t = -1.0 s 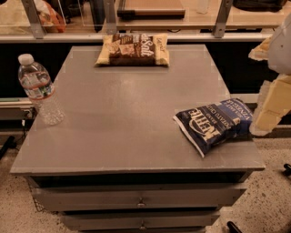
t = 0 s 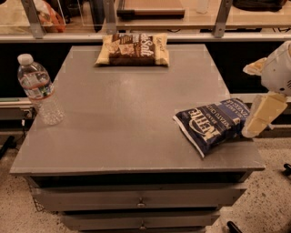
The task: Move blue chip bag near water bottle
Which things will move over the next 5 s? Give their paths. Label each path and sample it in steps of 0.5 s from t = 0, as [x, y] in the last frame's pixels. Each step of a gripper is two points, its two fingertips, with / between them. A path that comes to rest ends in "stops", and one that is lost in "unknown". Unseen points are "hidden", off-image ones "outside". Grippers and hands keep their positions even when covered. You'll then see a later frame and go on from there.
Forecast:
blue chip bag: [217, 124] [216, 123] [210, 117] [208, 112] [210, 103] [214, 92] [208, 92] [167, 96] [131, 96] [119, 93] [108, 94]
robot gripper with cream fingers: [246, 134]/[244, 70] [243, 131]/[240, 80] [236, 119]/[234, 95] [233, 107]/[233, 91] [234, 94]/[236, 82] [237, 81]/[240, 70] [231, 80]/[234, 70] [189, 85]/[191, 75] [151, 86]/[154, 76] [138, 84]/[141, 74] [126, 86]/[130, 77]

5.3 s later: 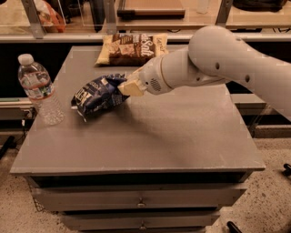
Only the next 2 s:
robot gripper with cream fingers: [119, 88]/[123, 79] [116, 93]/[123, 79] [109, 106]/[127, 76] [137, 103]/[157, 64] [164, 100]/[186, 51]

